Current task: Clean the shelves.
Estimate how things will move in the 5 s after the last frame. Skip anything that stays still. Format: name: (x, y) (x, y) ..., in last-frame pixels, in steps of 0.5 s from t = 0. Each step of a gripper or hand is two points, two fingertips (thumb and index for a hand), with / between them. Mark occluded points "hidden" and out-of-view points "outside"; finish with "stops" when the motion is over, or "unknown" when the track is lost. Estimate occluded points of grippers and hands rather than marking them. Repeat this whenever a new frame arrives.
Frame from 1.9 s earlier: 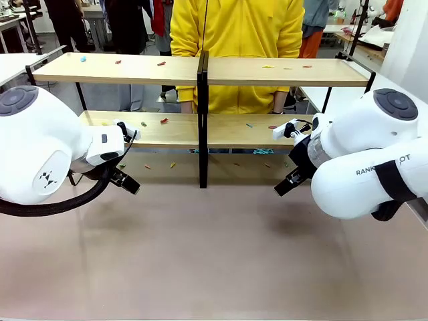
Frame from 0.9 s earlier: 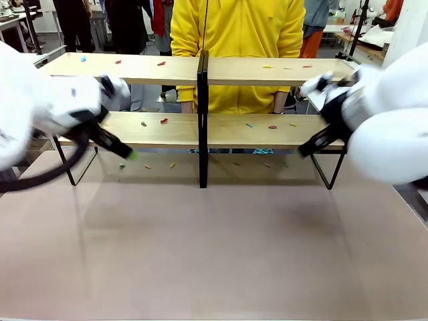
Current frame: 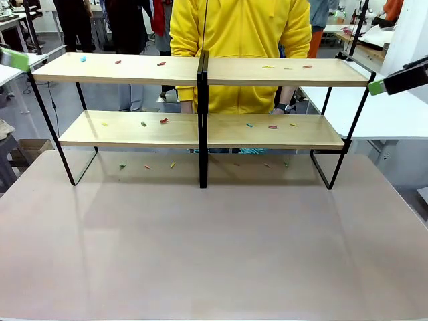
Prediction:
turquoise fluffy duster: (249, 150) (238, 93) (228, 36) (235, 8) (250, 1) (269, 3) (279, 14) (281, 27) stops
hand on the right: (266, 127)/(267, 136) (258, 82)/(254, 93) (249, 37)/(240, 49) (248, 9)/(238, 17) (253, 0)/(245, 2) (257, 8)/(250, 15) (279, 25)/(270, 30) (284, 30)/(274, 34) stops
robot's left gripper: (21, 60)/outside (3, 42)/outside (34, 66)/(6, 59) stops
robot's right gripper: (402, 71)/(370, 87) (395, 76)/(365, 88) (393, 77)/(365, 88) (392, 80)/(364, 90) (392, 77)/(364, 87) (385, 76)/(358, 80) (367, 83)/(339, 86) (367, 83)/(340, 87) (367, 83)/(340, 87) (368, 92)/(338, 89) (359, 81)/(329, 60)

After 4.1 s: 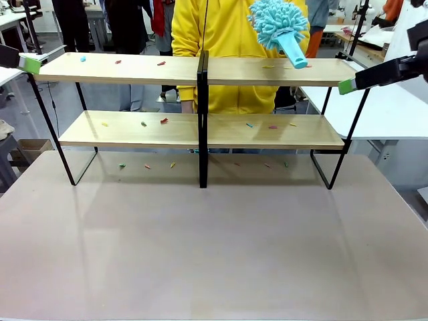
turquoise fluffy duster: (280, 27) (280, 28) (279, 28) (279, 27) (280, 26) (280, 26) (281, 27) (288, 25) (335, 25) (408, 25) (416, 30)
turquoise fluffy duster: (198, 151) (198, 151) (198, 151) (198, 151) (198, 151) (200, 151) (205, 151) (209, 151) hidden hidden (215, 148)
hand on the left: (193, 129)/(189, 136) (193, 129)/(189, 136) (193, 129)/(189, 136) (193, 129)/(189, 136) (193, 129)/(189, 136) (193, 129)/(189, 136) (196, 129)/(192, 136) (201, 129)/(197, 136) (199, 134)/(195, 141) (194, 143)/(189, 149) (196, 128)/(192, 135)
hand on the right: (284, 29)/(274, 33) (283, 29)/(273, 33) (282, 29)/(272, 33) (282, 28)/(272, 32) (283, 28)/(273, 32) (283, 27)/(273, 31) (285, 28)/(275, 32) (278, 93)/(277, 101) (272, 132)/(275, 140) (268, 143)/(272, 150) (257, 131)/(259, 140)
robot's right gripper: (367, 83)/(340, 87) (362, 95)/(332, 86) (353, 79)/(326, 55) (309, 64)/(297, 26) (299, 63)/(287, 26) (291, 59)/(282, 32) (285, 53)/(283, 45) (288, 56)/(286, 51) (402, 40)/(402, 33) outside outside

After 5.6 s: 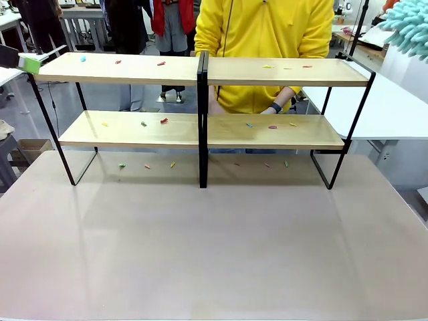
turquoise fluffy duster: (413, 31) (393, 73) (313, 211) (296, 221) (247, 212) (281, 228) (245, 224) (217, 212) (198, 199) (182, 190) (180, 183)
turquoise fluffy duster: hidden (226, 127) (179, 75) (171, 93) (137, 98) (109, 100) (85, 104) (104, 103) (133, 101) (167, 134) hidden
yellow paper scrap: (104, 124) (104, 124) (104, 124) (104, 124) (104, 124) (84, 128) (71, 168) (69, 178) stops
green paper scrap: (144, 124) (144, 124) (144, 124) (144, 124) (118, 124) hidden hidden hidden hidden hidden hidden
red paper scrap: (164, 120) (164, 120) (164, 120) (162, 121) (122, 123) (89, 126) hidden hidden hidden (71, 169) (71, 169)
hand on the left: (226, 116)/(223, 124) (212, 93)/(207, 101) (175, 41)/(165, 45) (175, 55)/(165, 60) (151, 57)/(140, 61) (129, 58)/(116, 61) (123, 57)/(110, 60) (136, 62)/(124, 65) (153, 68)/(143, 71) (169, 111)/(163, 116) (184, 127)/(178, 133)
hand on the right: (257, 116)/(255, 124) (279, 126)/(281, 134) (274, 129)/(277, 137) (274, 129)/(276, 137) (271, 127)/(274, 135) (270, 127)/(273, 135) (270, 128)/(273, 136) outside outside outside outside
robot's right gripper: outside outside (399, 267)/(396, 270) (379, 270)/(376, 273) (279, 242)/(275, 243) (337, 261)/(334, 263) (293, 258)/(289, 261) (254, 250)/(249, 253) (225, 227)/(221, 228) (202, 220)/(198, 221) (198, 204)/(194, 204)

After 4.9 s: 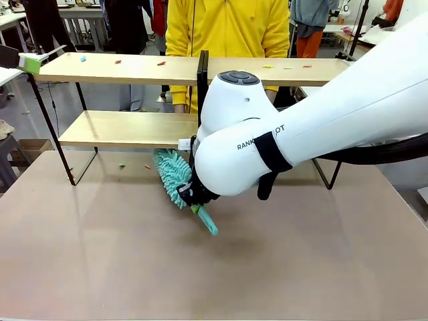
turquoise fluffy duster: (179, 185) (183, 175) (170, 174) (158, 172) (146, 174) (131, 189) (137, 210) (137, 187) (180, 211) (243, 188) (309, 150)
turquoise fluffy duster: hidden hidden hidden hidden (175, 24) (156, 35) (131, 35) (125, 35) (125, 35) (108, 36) (88, 36)
red paper scrap: (118, 62) (118, 62) (118, 62) (118, 62) (118, 62) (118, 62) (107, 61) (104, 61) (104, 61) hidden hidden
green paper scrap: (122, 166) (122, 166) (122, 166) (122, 166) (117, 170) (94, 190) (90, 232) (75, 202) hidden hidden hidden
orange paper scrap: (147, 167) (147, 167) hidden hidden hidden hidden hidden (114, 239) stops
hand on the left: (184, 126)/(179, 132) (182, 131)/(177, 138) (176, 88)/(170, 95) (171, 44)/(164, 52) (166, 10)/(158, 16) (163, 11)/(154, 10) (147, 12)/(138, 5) (144, 14)/(134, 7) (143, 15)/(134, 7) (127, 15)/(117, 7) (107, 14)/(97, 7)
robot's right gripper: (199, 209)/(195, 209) (199, 196)/(195, 197) (194, 197)/(190, 197) (178, 190)/(174, 190) (166, 191)/(162, 192) (162, 202)/(158, 203) (187, 215)/(185, 216) (199, 194)/(199, 193) (253, 223)/(253, 223) (334, 223)/(335, 224) outside

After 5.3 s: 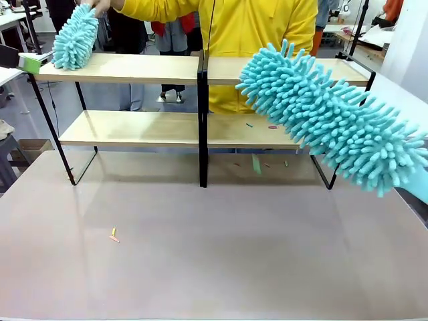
turquoise fluffy duster: (348, 127) (393, 48) hidden hidden (422, 5) (387, 93) (352, 180) (323, 199) (288, 201) (271, 187) (262, 180)
turquoise fluffy duster: (76, 37) (65, 37) (53, 3) (107, 77) (160, 138) hidden (191, 143) (206, 101) (231, 30) (221, 38) (245, 44)
green paper scrap: (256, 164) (280, 241) (290, 272) stops
hand on the left: (96, 13)/(84, 7) (94, 15)/(84, 7) (93, 8)/(86, 1) (132, 68)/(125, 67) (169, 119)/(162, 124) (181, 136)/(176, 143) (184, 131)/(179, 138) (190, 87)/(185, 94) (197, 29)/(193, 36) (209, 21)/(218, 21) (233, 28)/(245, 19)
hand on the right: outside (270, 134)/(273, 142) (270, 134)/(272, 142) (265, 132)/(268, 140) (261, 131)/(263, 139) (259, 138)/(262, 146) (260, 136)/(263, 144) (264, 130)/(266, 138) (269, 128)/(272, 136) (272, 128)/(275, 136) (275, 128)/(278, 136)
robot's right gripper: outside outside outside outside outside outside outside (370, 228)/(369, 229) (331, 218)/(329, 219) (312, 206)/(310, 206) (290, 196)/(288, 197)

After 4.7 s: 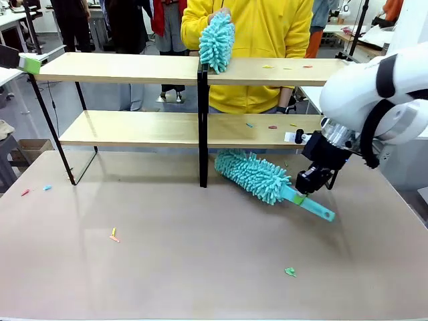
turquoise fluffy duster: (265, 182) (259, 179) (273, 175) (307, 179) (324, 185) (328, 195) (348, 205) (388, 198) (376, 195) (365, 193) (361, 122)
turquoise fluffy duster: (217, 41) (263, 45) (292, 47) (313, 51) (328, 53) (342, 54) (328, 31) (266, 95) hidden hidden hidden
yellow paper scrap: (268, 67) hidden hidden hidden hidden hidden (376, 197) hidden hidden hidden (376, 197)
thin pale yellow paper scrap: (288, 68) (288, 68) hidden hidden hidden hidden (379, 190) hidden hidden hidden (379, 190)
red paper scrap: (307, 66) (307, 66) (314, 66) hidden hidden hidden hidden (333, 187) hidden hidden (333, 187)
green paper scrap: (286, 164) (286, 164) hidden hidden hidden hidden (329, 171) hidden hidden hidden hidden
hand on the left: (213, 17)/(228, 15) (246, 35)/(256, 22) (269, 41)/(276, 27) (284, 45)/(291, 30) (293, 47)/(301, 32) (302, 47)/(310, 33) (287, 39)/(292, 29) (221, 87)/(226, 80) (209, 109)/(211, 108) (198, 132)/(196, 135) (191, 147)/(186, 152)
hand on the right: (274, 128)/(276, 136) (276, 128)/(279, 136) (278, 129)/(281, 137) (280, 130)/(282, 138) (280, 130)/(283, 138) (281, 130)/(284, 138) (281, 130)/(284, 138) outside outside outside (268, 145)/(272, 152)
robot's right gripper: (300, 202)/(298, 203) (286, 199)/(283, 199) (293, 195)/(290, 194) (323, 198)/(319, 197) (334, 207)/(330, 205) (345, 220)/(340, 218) (373, 229)/(368, 225) (405, 216)/(400, 212) (410, 224)/(407, 221) outside outside

